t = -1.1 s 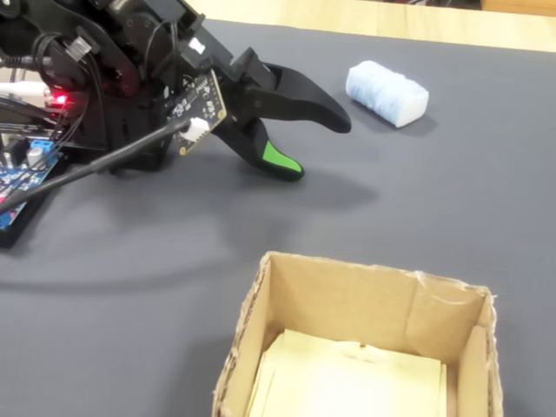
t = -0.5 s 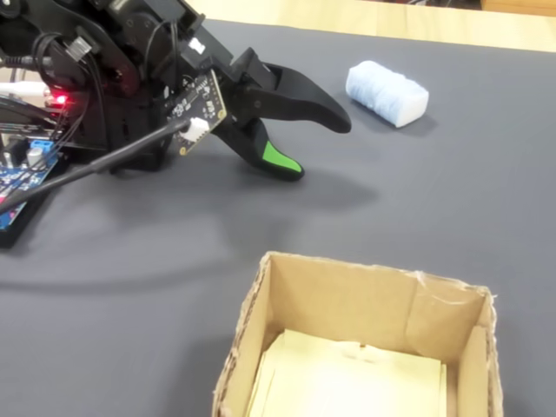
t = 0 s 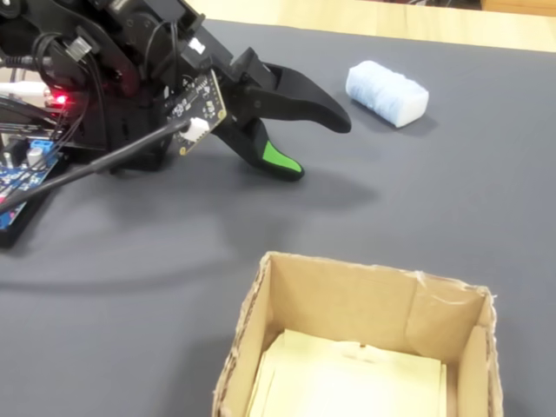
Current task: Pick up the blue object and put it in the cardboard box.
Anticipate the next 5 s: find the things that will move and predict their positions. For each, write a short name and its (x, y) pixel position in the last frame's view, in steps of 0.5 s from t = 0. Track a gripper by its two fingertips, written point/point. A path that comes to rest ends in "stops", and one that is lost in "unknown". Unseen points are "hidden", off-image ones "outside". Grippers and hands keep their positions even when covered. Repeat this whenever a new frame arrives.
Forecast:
light blue yarn-wrapped block: (387, 93) (387, 93) (387, 93) (387, 93) (387, 93) (388, 93) (389, 92) (391, 93) (400, 90) (405, 75) (383, 88)
black robot gripper: (347, 129)/(301, 175) (347, 129)/(301, 175) (354, 110)/(307, 158) (365, 78)/(319, 129) (376, 47)/(330, 101) (385, 46)/(340, 96) (393, 67)/(350, 107) (397, 78)/(361, 112) (408, 74)/(373, 107) (420, 53)/(380, 90) (406, 63)/(362, 103)

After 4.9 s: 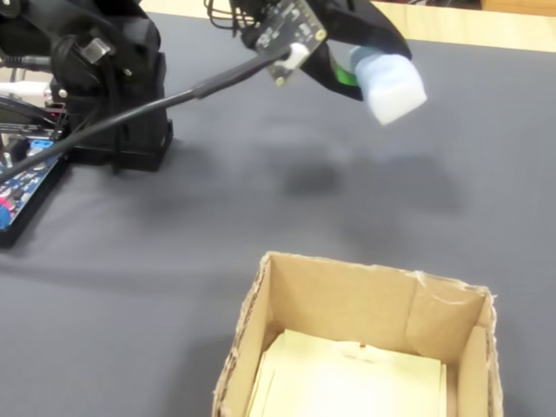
light blue yarn-wrapped block: (387, 83) (371, 111) (338, 151) (353, 189) (352, 263) (340, 361) (377, 357) stops
black robot gripper: (408, 57)/(365, 98) (398, 84)/(349, 123) (369, 134)/(314, 157) (385, 176)/(329, 190) (392, 210)/(348, 231) (394, 238)/(370, 278) (463, 102)/(419, 172) (442, 39)/(404, 112) (387, 76)/(349, 136) (361, 100)/(320, 154) (353, 113)/(308, 161)

